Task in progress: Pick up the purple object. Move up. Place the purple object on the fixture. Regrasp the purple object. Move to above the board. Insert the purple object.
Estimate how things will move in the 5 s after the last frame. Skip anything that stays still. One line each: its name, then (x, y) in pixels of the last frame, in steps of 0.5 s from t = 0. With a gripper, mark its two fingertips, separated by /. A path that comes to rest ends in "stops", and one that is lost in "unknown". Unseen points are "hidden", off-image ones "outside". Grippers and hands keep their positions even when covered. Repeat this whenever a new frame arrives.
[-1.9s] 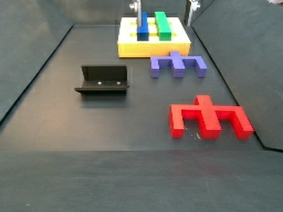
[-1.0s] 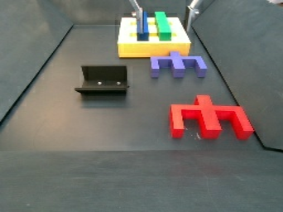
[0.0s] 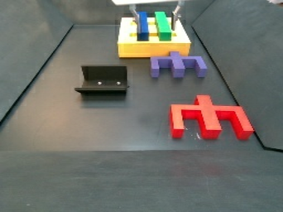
purple three-pronged block: (178, 65) (178, 65) (178, 65) (178, 65) (178, 65) (178, 65) (178, 65) (179, 65) (180, 65) (177, 60) (172, 51)
gripper: (140, 31)/(171, 28) (149, 38)/(178, 35) (159, 45)/(185, 44) (159, 52)/(185, 51) (160, 55)/(185, 54) (161, 59)/(186, 57) (168, 58)/(180, 57) (168, 58)/(179, 57) (170, 58)/(181, 57) (169, 56)/(180, 55) (168, 41)/(180, 40)

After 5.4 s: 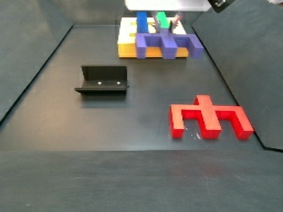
purple three-pronged block: (168, 44) (153, 40) (136, 37) (128, 45) (119, 54) (111, 62) (105, 64) (102, 68) (100, 71) stops
gripper: (156, 36)/(170, 36) (141, 29)/(156, 30) (127, 24)/(143, 25) (116, 23)/(131, 25) (109, 32)/(124, 32) (105, 46)/(119, 46) (98, 48)/(113, 48) (92, 55)/(106, 54) (93, 55)/(107, 55) (84, 57)/(116, 55) (83, 54)/(116, 52)

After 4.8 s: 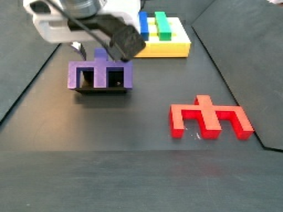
gripper: (85, 56)/(116, 54) (80, 48)/(113, 46) (78, 45)/(112, 43) (81, 41)/(115, 39) (81, 40)/(115, 39) (81, 44)/(115, 43) (86, 55)/(118, 54) (86, 58)/(118, 57) (92, 58)/(111, 57) (96, 58)/(110, 57) (97, 58)/(111, 57)

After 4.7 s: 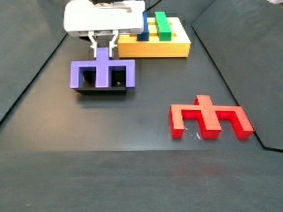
purple three-pronged block: (103, 70) (103, 68) (98, 46) hidden hidden hidden hidden hidden hidden (152, 2) (153, 6)
gripper: (96, 58)/(110, 57) (97, 57)/(111, 56) (93, 44)/(108, 43) outside outside outside outside outside outside outside outside

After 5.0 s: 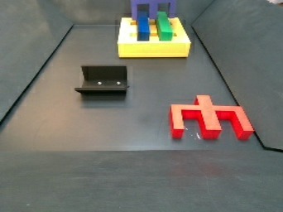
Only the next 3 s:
purple three-pronged block: (153, 6) (152, 10) (152, 11) (152, 11) (152, 12) (152, 13) (151, 15)
gripper: outside outside outside outside (146, 1)/(157, 0) (145, 1)/(156, 1) (145, 6)/(155, 6)

